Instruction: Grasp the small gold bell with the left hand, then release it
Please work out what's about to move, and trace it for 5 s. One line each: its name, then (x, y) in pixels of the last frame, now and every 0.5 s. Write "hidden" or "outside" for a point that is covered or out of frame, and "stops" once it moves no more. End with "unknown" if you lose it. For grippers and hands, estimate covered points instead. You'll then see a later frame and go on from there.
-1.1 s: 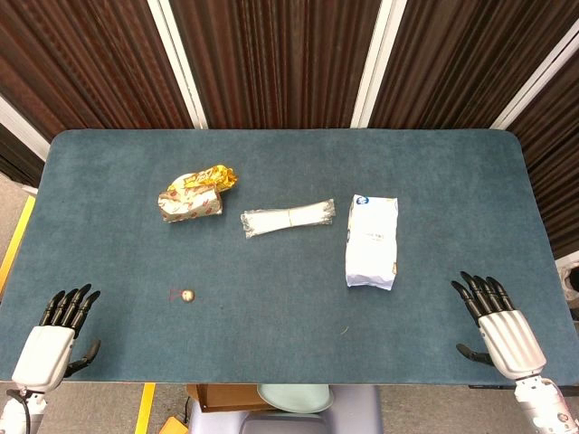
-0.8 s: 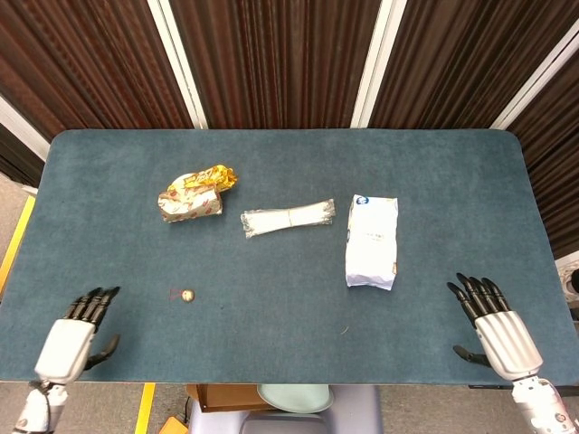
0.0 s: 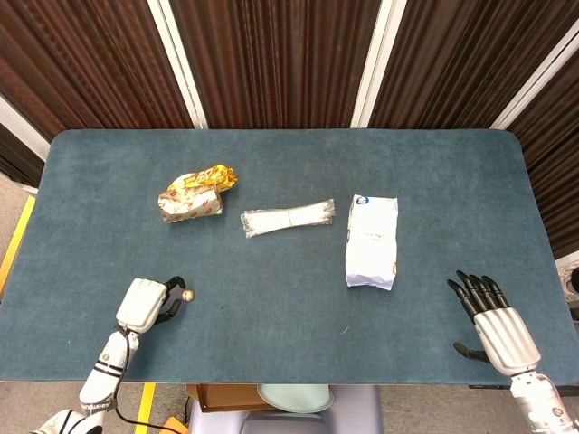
small gold bell: (187, 296) (187, 296) (187, 296) (187, 296) (187, 296) (187, 295) (187, 292) (183, 290) (175, 290) (182, 296) (181, 299)
robot's left hand: (172, 307) (176, 305) (180, 305) (179, 303) (179, 303) (179, 302) (180, 299) (163, 284) (168, 298) (171, 301) (174, 306)

